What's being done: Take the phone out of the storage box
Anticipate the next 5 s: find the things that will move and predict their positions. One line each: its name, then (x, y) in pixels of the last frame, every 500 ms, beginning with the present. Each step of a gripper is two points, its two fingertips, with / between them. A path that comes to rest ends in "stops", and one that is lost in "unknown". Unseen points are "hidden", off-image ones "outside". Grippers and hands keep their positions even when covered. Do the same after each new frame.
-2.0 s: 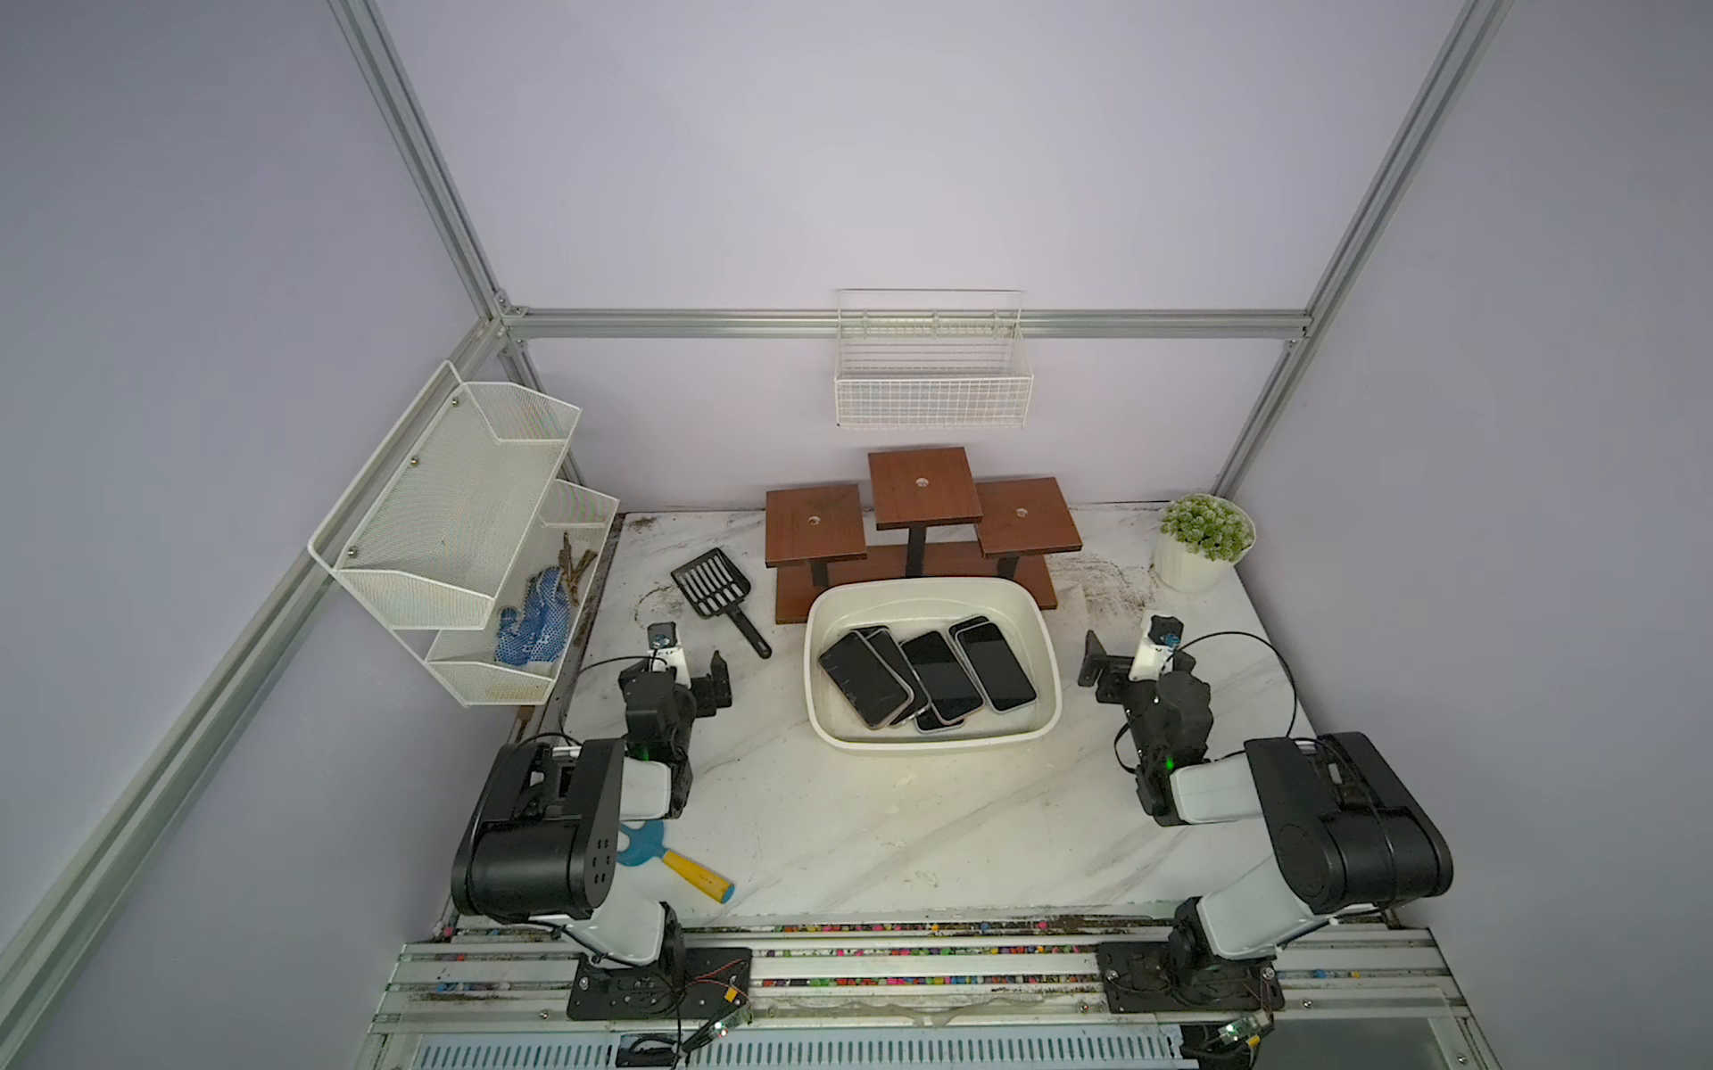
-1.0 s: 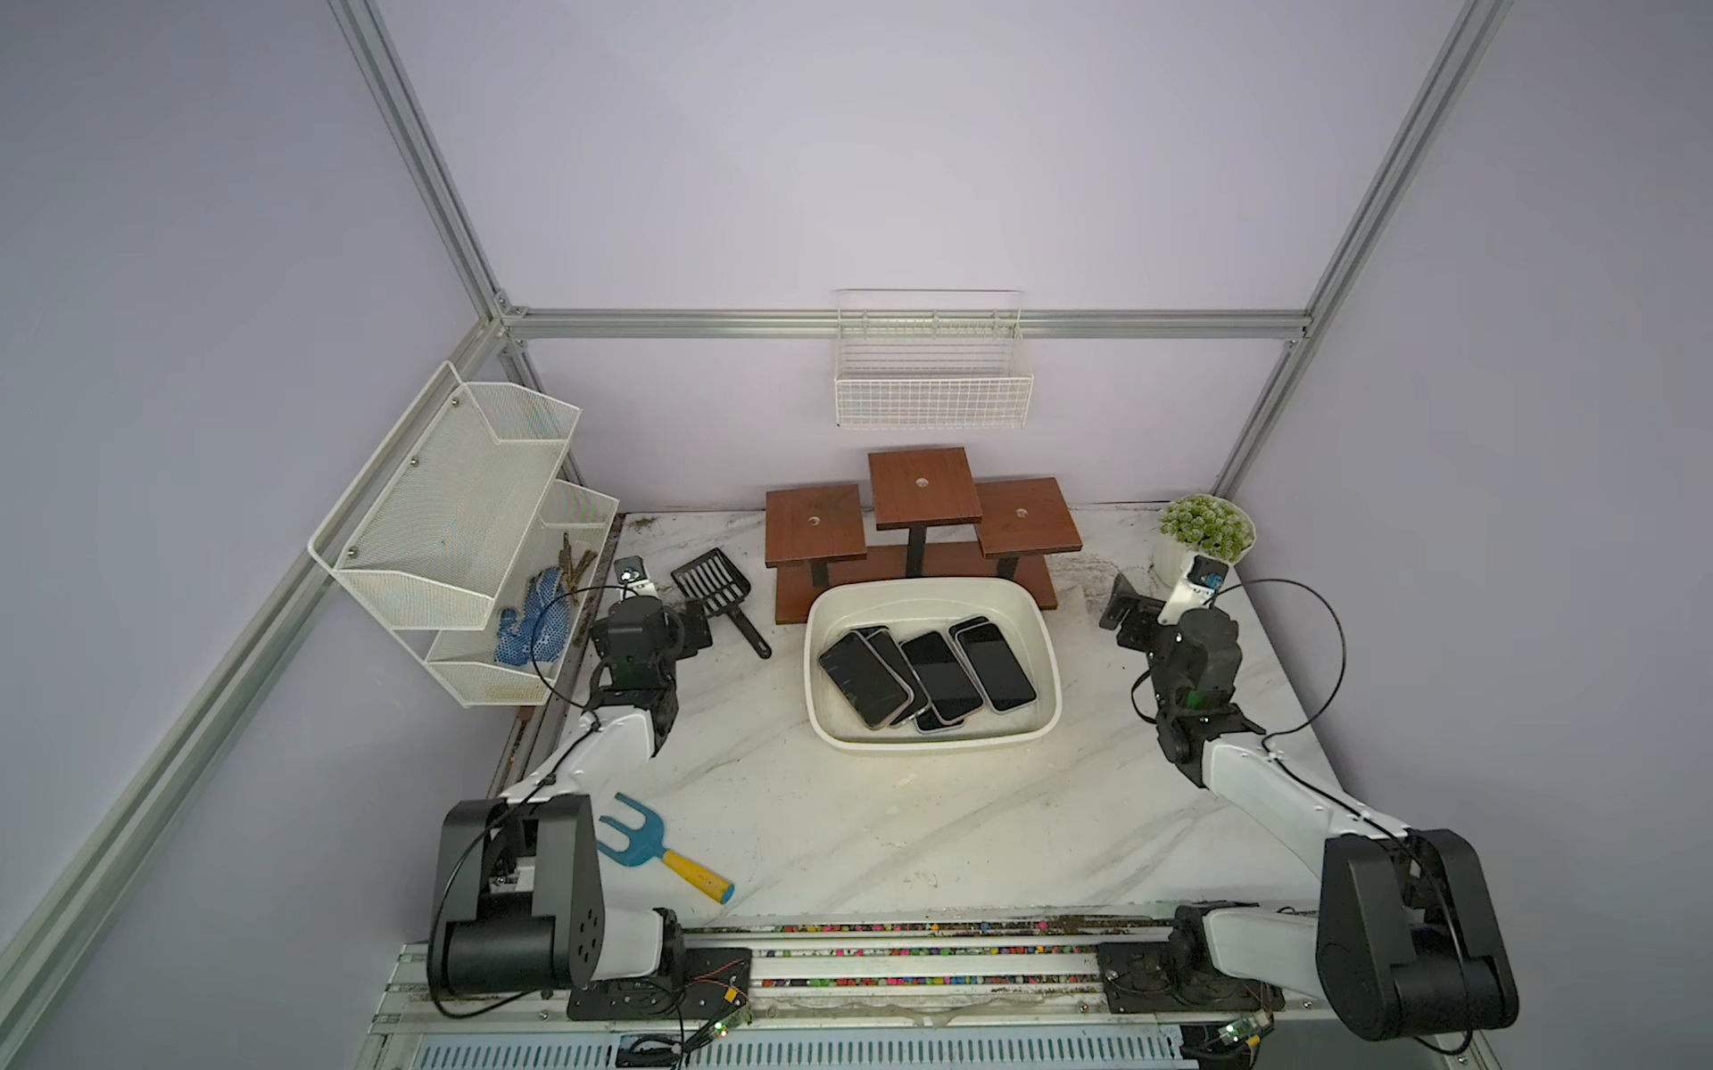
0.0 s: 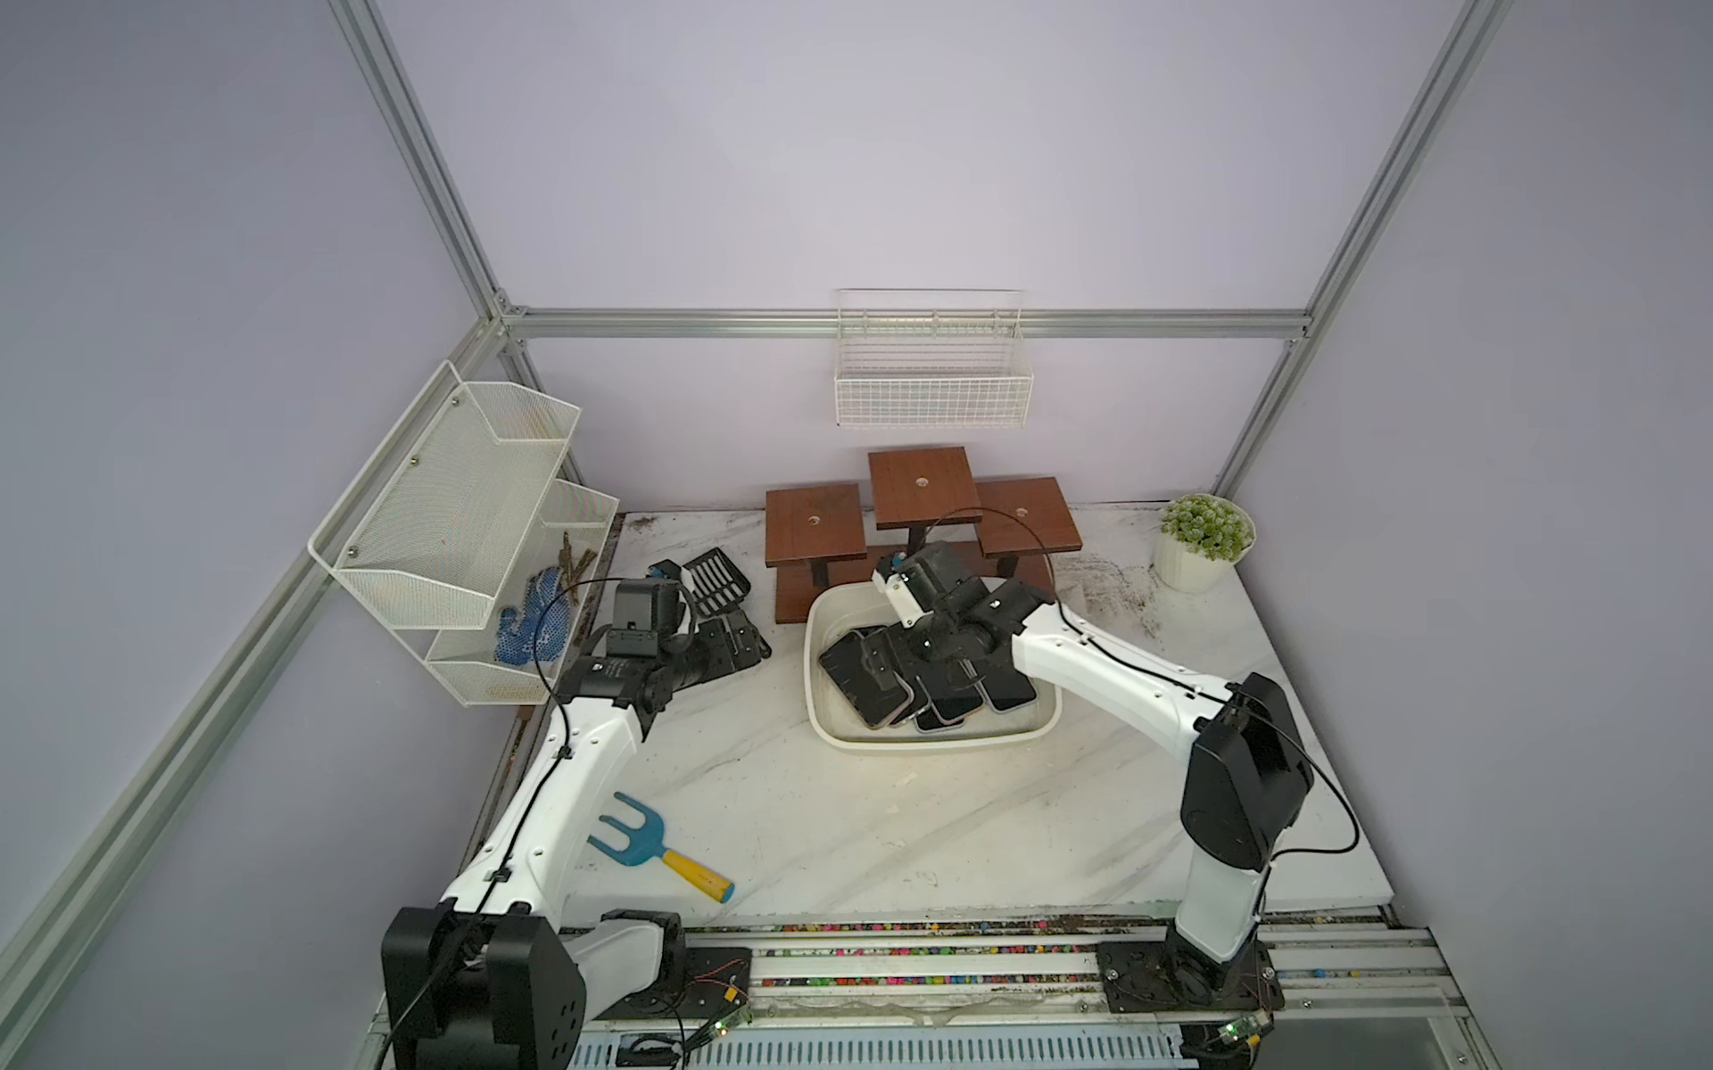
black phone with pink edge: (865, 677) (865, 677) (865, 677) (865, 678) (866, 676) (873, 661) (915, 647) (932, 643) (945, 631) (999, 615) (1082, 641)
robot's left gripper: (694, 656)/(757, 634) (696, 669)/(759, 647) (696, 670)/(759, 648) (698, 672)/(761, 651) (699, 674)/(762, 652) (707, 677)/(767, 654) (736, 672)/(791, 647) (759, 665)/(812, 643) (807, 648)/(849, 623) (846, 630)/(886, 606) (860, 674)/(904, 655)
robot's right gripper: (866, 662)/(922, 635) (838, 702)/(891, 662) (840, 708)/(889, 665) (850, 710)/(896, 666) (856, 708)/(895, 670) (864, 681)/(909, 650) (905, 653)/(955, 633) (916, 669)/(965, 651) (920, 657)/(962, 645) (970, 622)/(1012, 619) (1062, 662)/(1124, 669)

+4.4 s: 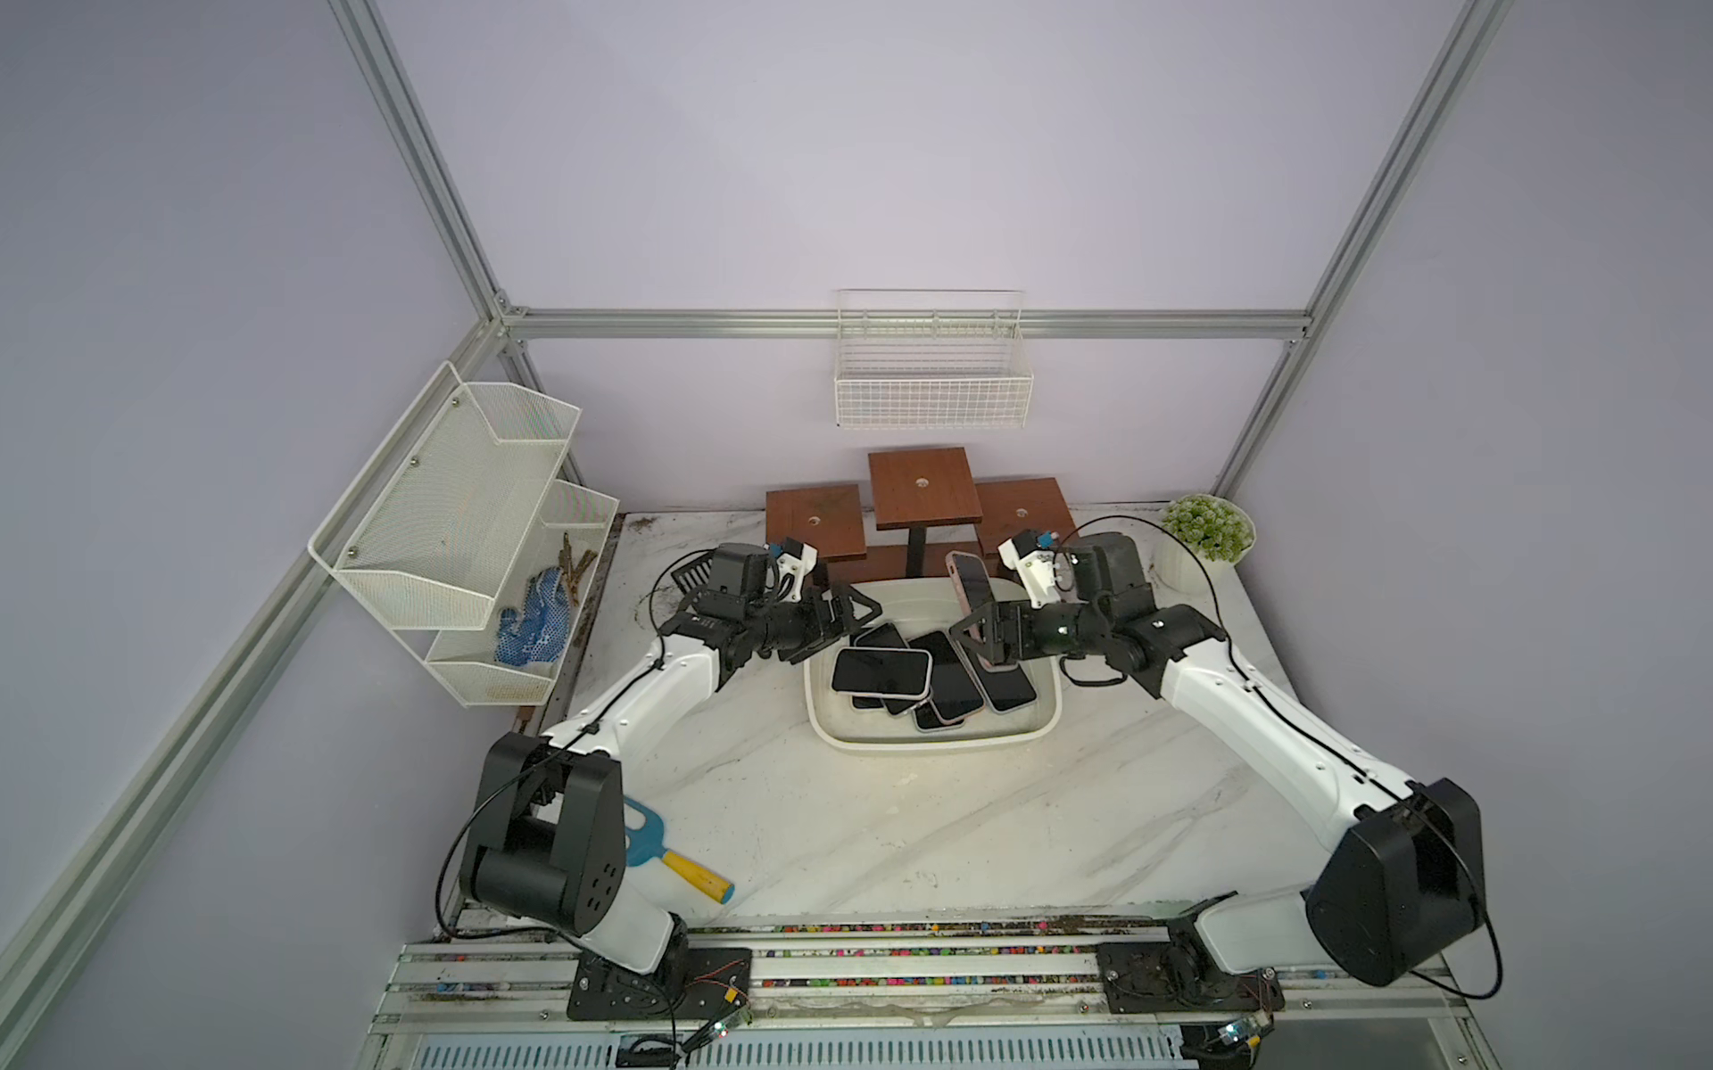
black phone with pink edge: (980, 610) (1076, 634) (1108, 671) (1093, 729) (1079, 786) (1044, 824) (1026, 822) stops
robot's left gripper: (840, 633)/(880, 610) (864, 667)/(908, 647) (846, 671)/(895, 653) (830, 675)/(883, 659) (829, 677)/(882, 660) (828, 685)/(881, 668) (825, 691)/(878, 675) (825, 691)/(879, 675) (813, 683)/(869, 667) (787, 688)/(846, 673) (781, 695)/(841, 684)
robot's right gripper: (954, 630)/(992, 626) (1042, 649)/(1101, 654) (1085, 688)/(1146, 693) (1080, 739)/(1142, 750) (1045, 797)/(1107, 807) (1012, 850)/(1073, 845) (993, 840)/(1061, 830) (979, 800)/(1050, 790) (917, 726)/(970, 681) (885, 696)/(911, 637) (880, 695)/(890, 634)

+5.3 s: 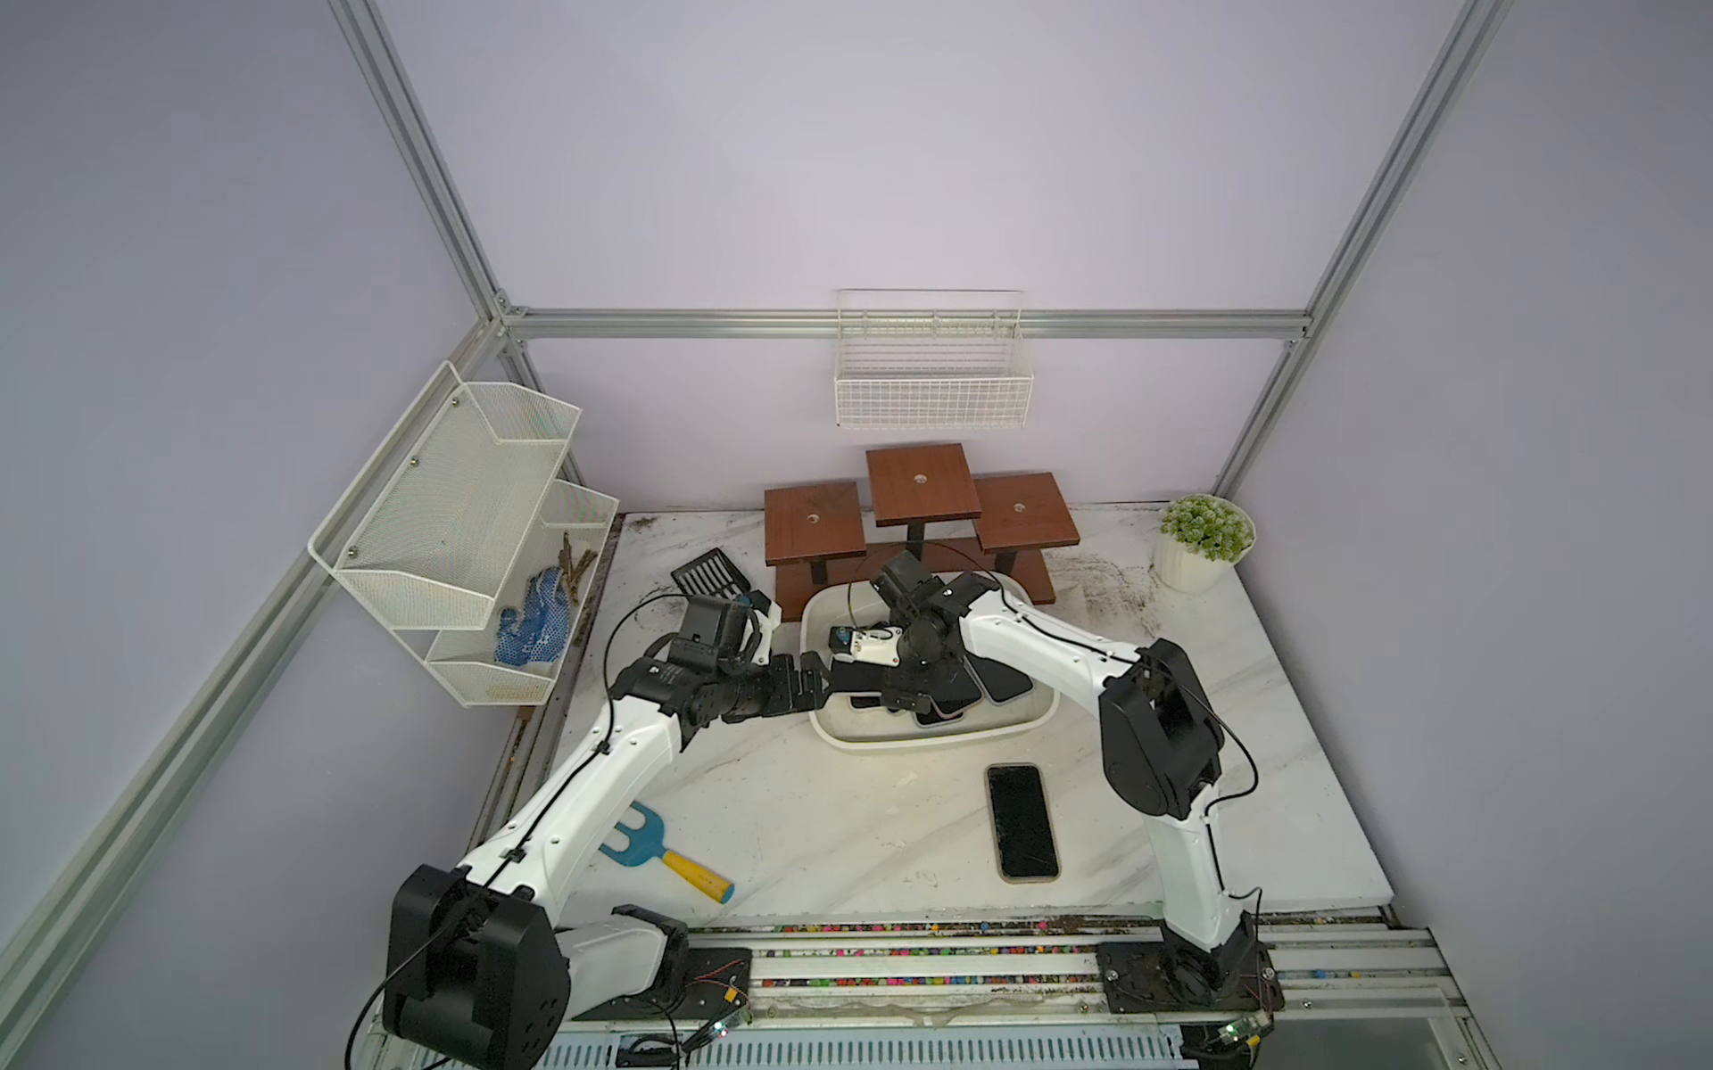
black phone with light edge: (878, 669) (875, 669) (875, 669) (875, 663) (875, 665) (875, 667) (886, 670) (916, 668) (961, 652) (994, 642) (1057, 662)
robot's left gripper: (776, 694)/(835, 683) (773, 699)/(832, 688) (778, 701)/(836, 689) (784, 698)/(841, 686) (787, 697)/(843, 685) (784, 701)/(839, 687) (784, 701)/(840, 687) (788, 697)/(843, 682) (800, 696)/(851, 677) (811, 693)/(862, 674) (825, 691)/(879, 673)
robot's right gripper: (890, 706)/(896, 646) (887, 704)/(892, 647) (885, 687)/(887, 662) (935, 685)/(944, 640) (895, 677)/(904, 619) (884, 692)/(890, 635) (883, 693)/(886, 646) (938, 684)/(949, 638) (963, 679)/(993, 642) (978, 653)/(1023, 627) (1053, 705)/(1109, 690)

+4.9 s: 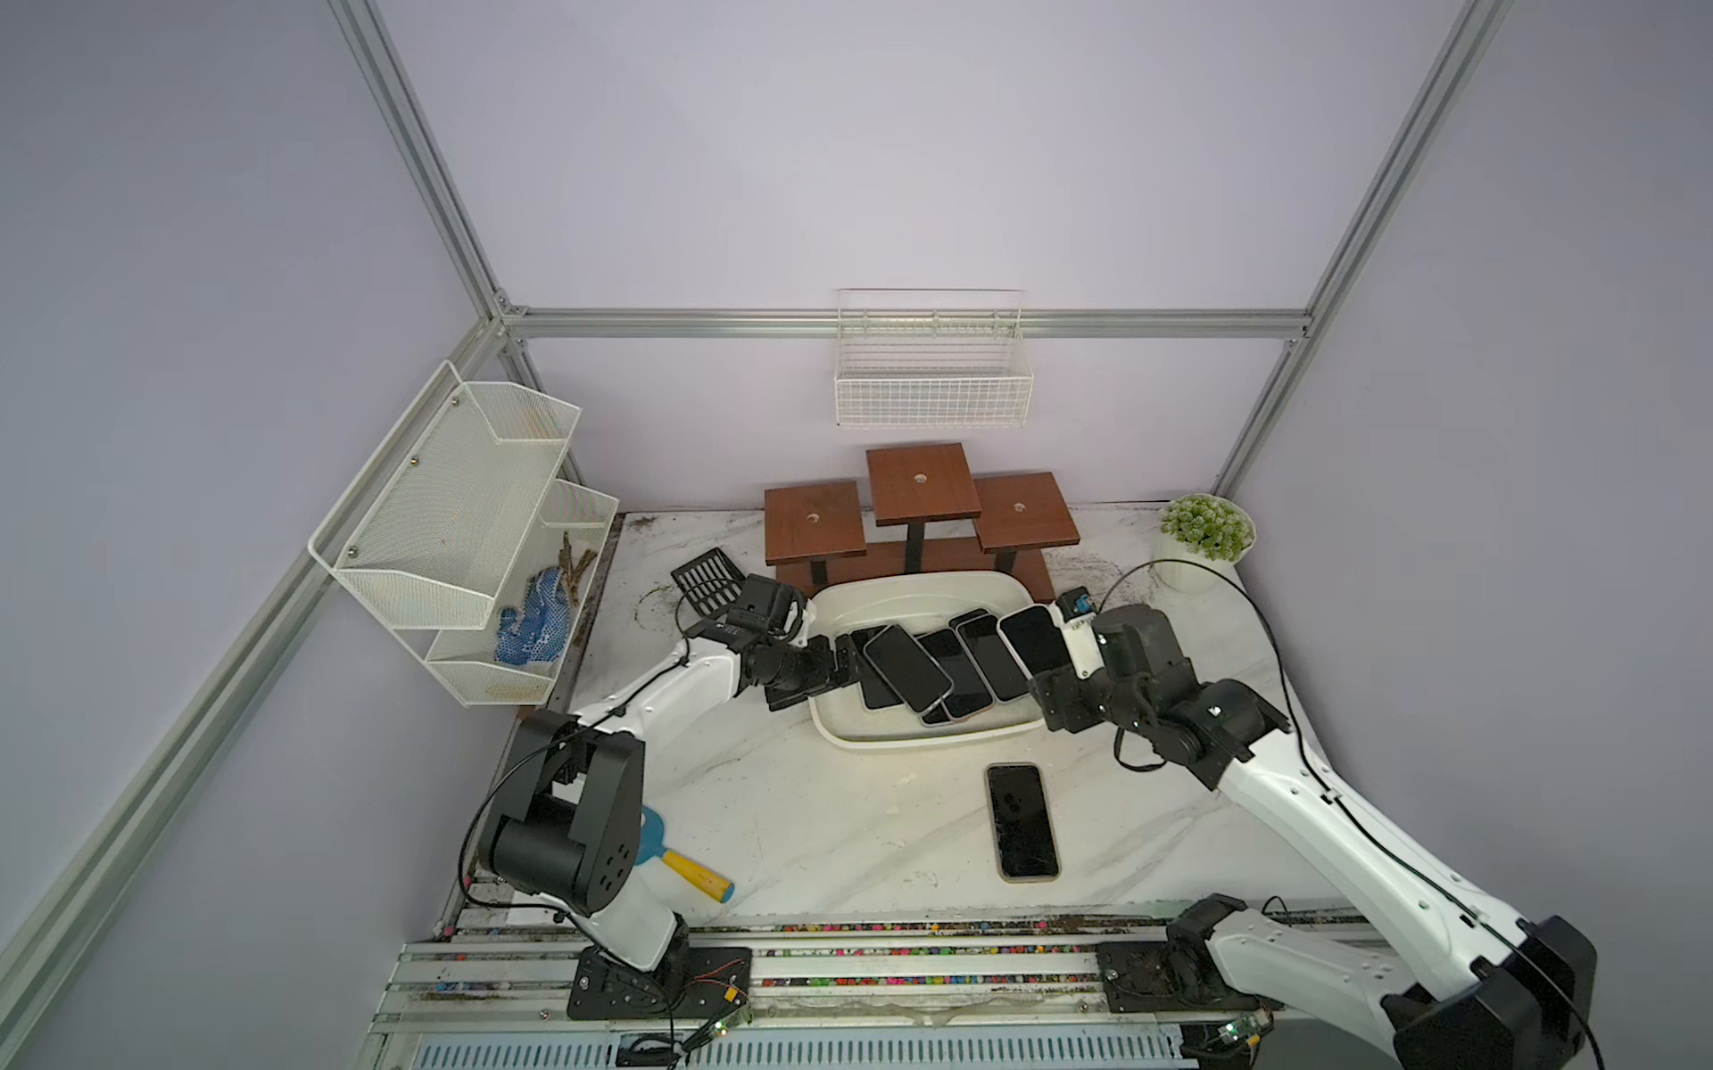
white storage box: (931, 658) (956, 655) (956, 655) (950, 657) (911, 662) (902, 663) stops
black phone with light edge: (1046, 658) (1084, 674) (1108, 669) (1099, 668) (1056, 667) stops
black phone with light edge: (907, 669) (929, 666) (929, 666) (925, 666) (889, 668) (881, 669) stops
robot's left gripper: (818, 693)/(871, 673) (841, 690)/(895, 673) (817, 672)/(872, 657) (783, 674)/(839, 655) (773, 676)/(829, 656) (771, 678)/(827, 657) (771, 676)/(827, 655) (771, 674)/(827, 652) (762, 662)/(819, 641) (751, 685)/(810, 662) (741, 691)/(800, 667)
robot's right gripper: (1033, 683)/(1086, 663) (1074, 699)/(1132, 690) (1131, 667)/(1189, 671) (1081, 686)/(1131, 682) (1029, 683)/(1075, 673) (1027, 682)/(1073, 680) (1025, 699)/(1084, 698) (1028, 611)/(1089, 605) (895, 677)/(947, 651) (862, 696)/(914, 673) (842, 707)/(896, 676)

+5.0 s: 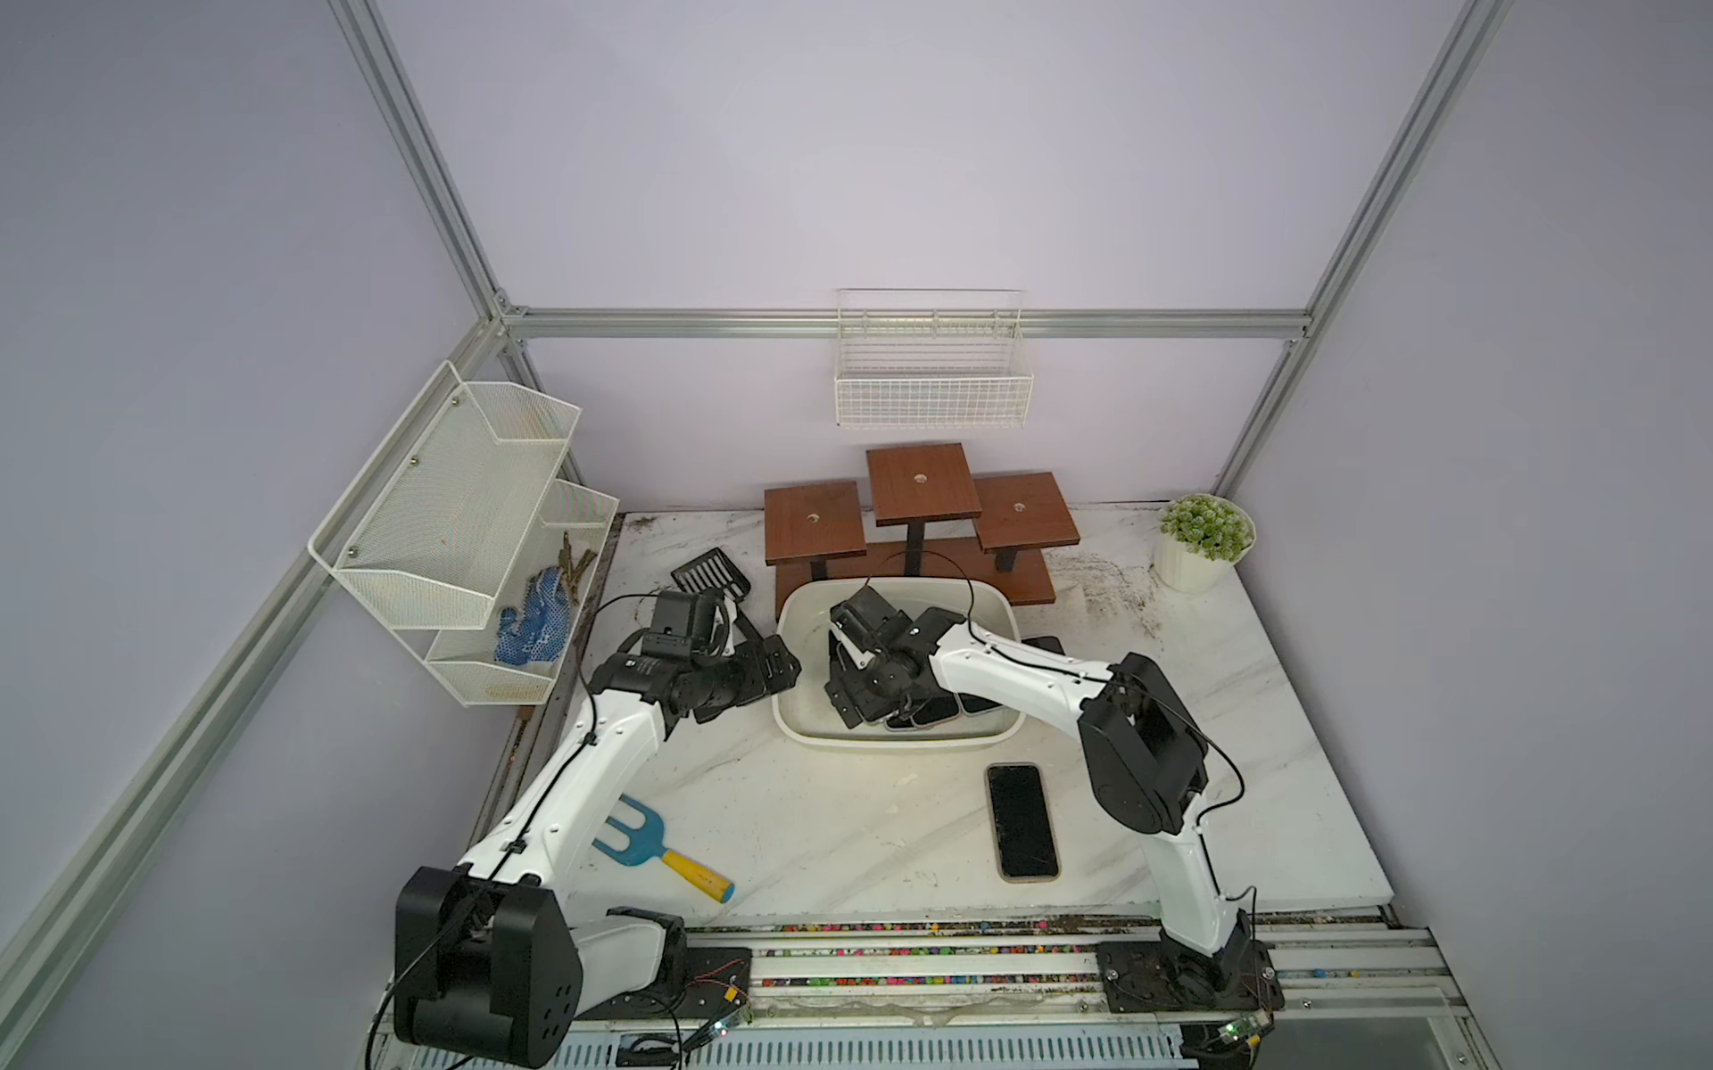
black phone with light edge: (873, 674) (873, 674) (886, 666) (892, 658) (923, 631) (988, 607) (1075, 644) (1090, 658) (1097, 659) (1116, 662) (1103, 669)
robot's left gripper: (740, 691)/(799, 667) (730, 698)/(790, 673) (734, 698)/(793, 673) (736, 697)/(794, 672) (750, 685)/(804, 659) (800, 665)/(851, 643) (833, 655)/(885, 636) (822, 659)/(875, 642) (812, 663)/(864, 645) stops
robot's right gripper: (841, 706)/(894, 674) (845, 694)/(896, 659) (885, 684)/(934, 654) (891, 677)/(933, 651) (898, 630)/(946, 611) (974, 632)/(1026, 621) (1077, 665)/(1132, 663) (1083, 679)/(1135, 672) (1086, 677)/(1137, 671) (1106, 680)/(1159, 680) (1084, 688)/(1135, 687)

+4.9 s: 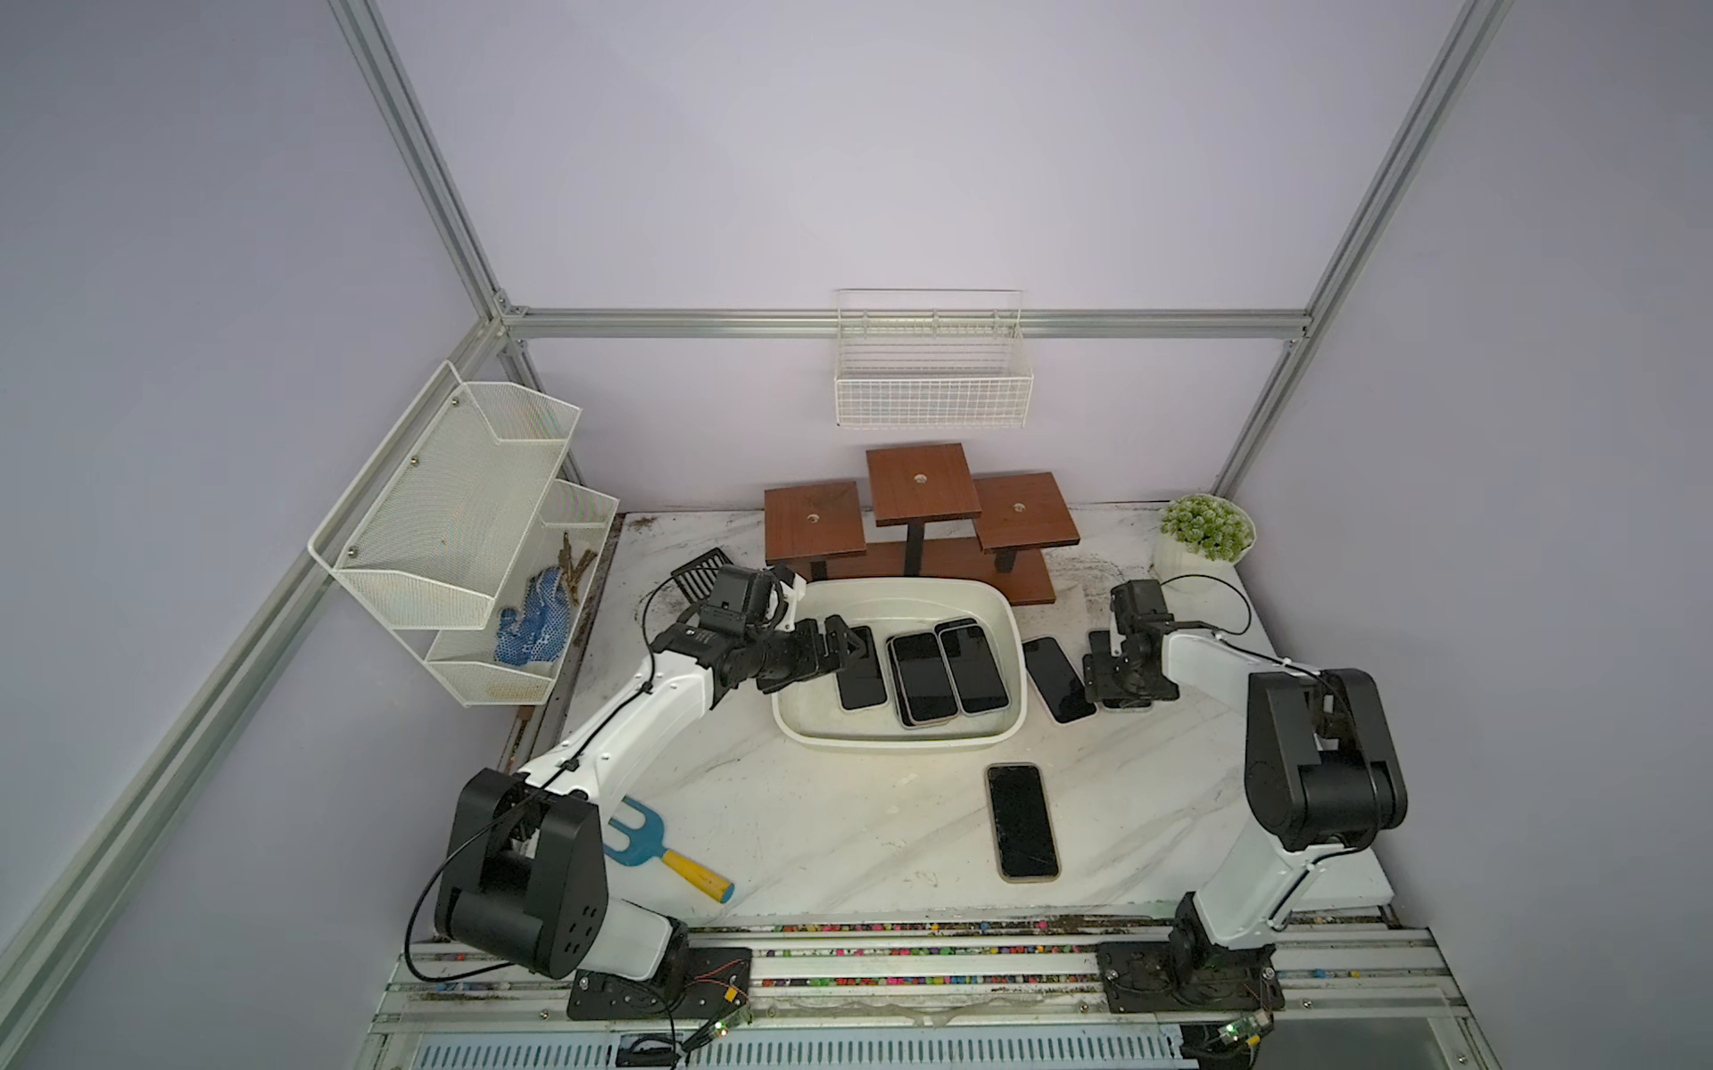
robot's left gripper: (812, 667)/(864, 648) (807, 674)/(860, 656) (802, 672)/(855, 654) (804, 669)/(857, 650) (804, 654)/(858, 635) (789, 658)/(846, 640) (784, 677)/(840, 661) stops
robot's right gripper: (1092, 687)/(1143, 686) (1063, 691)/(1112, 689) (1059, 687)/(1116, 688) (1065, 679)/(1129, 681) (951, 644)/(1008, 633) (901, 702)/(959, 691) (900, 708)/(959, 703) (897, 711)/(955, 704) (879, 700)/(938, 690) (884, 680)/(943, 667) (889, 678)/(948, 666)

